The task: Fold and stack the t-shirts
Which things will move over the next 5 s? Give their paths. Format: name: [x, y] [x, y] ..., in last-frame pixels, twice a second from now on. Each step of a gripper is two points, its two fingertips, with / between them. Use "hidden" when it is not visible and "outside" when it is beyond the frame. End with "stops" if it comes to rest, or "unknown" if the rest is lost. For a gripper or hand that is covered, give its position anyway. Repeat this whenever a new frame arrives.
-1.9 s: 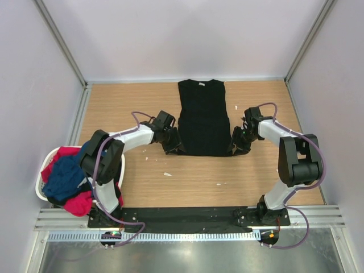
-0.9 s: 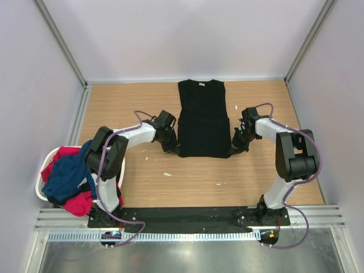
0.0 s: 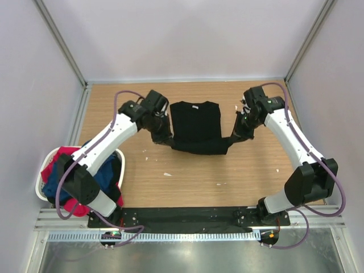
black t-shirt: [197, 129] [197, 125] [196, 120] [196, 115] [196, 111] [196, 111] [196, 111] [195, 110] [194, 108] stops
robot's left gripper: [174, 145]/[174, 145] [172, 119]/[172, 119] [171, 108]/[171, 108] [172, 103]/[172, 103] [166, 101]/[172, 97] [167, 90]/[174, 86] [189, 90]/[189, 90] [187, 99]/[187, 99] [179, 95]/[179, 95] [177, 95]/[179, 93] [157, 79]/[171, 74]
robot's right gripper: [230, 142]/[230, 142] [227, 115]/[227, 115] [224, 105]/[224, 105] [222, 103]/[222, 103] [217, 97]/[223, 100] [217, 85]/[223, 89] [205, 90]/[206, 91] [206, 102]/[207, 102] [206, 97]/[209, 98] [208, 96]/[212, 99] [204, 91]/[219, 97]

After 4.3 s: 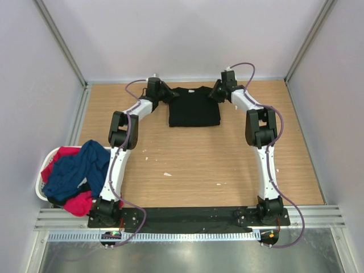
black t-shirt: [194, 107] [194, 107] [194, 107] [194, 107] [194, 107] [161, 107] [126, 106] [117, 105] [109, 103] [101, 101] [101, 101]
robot's left gripper: [178, 95]/[178, 95] [166, 83]/[178, 78] [147, 99]/[164, 94] [178, 95]/[194, 93] [185, 109]/[201, 110] [151, 108]/[167, 109] [112, 110]/[129, 111] [88, 114]/[104, 108] [90, 109]/[107, 104] [94, 106]/[110, 103] [95, 99]/[112, 93]
robot's right gripper: [209, 97]/[211, 99] [202, 90]/[216, 97] [207, 105]/[222, 110] [225, 95]/[240, 103] [242, 100]/[257, 109] [242, 103]/[257, 113] [240, 105]/[255, 115] [224, 105]/[240, 113] [223, 104]/[238, 113] [222, 104]/[238, 112] [221, 90]/[237, 97]

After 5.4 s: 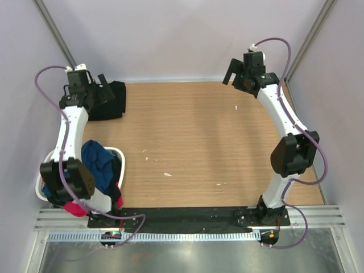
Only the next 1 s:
robot's left gripper: [93, 103]/[112, 95] [97, 131]/[117, 124] [100, 146]/[119, 139]
robot's right gripper: [225, 81]/[243, 88] [235, 108]/[253, 115] [235, 128]/[252, 135]

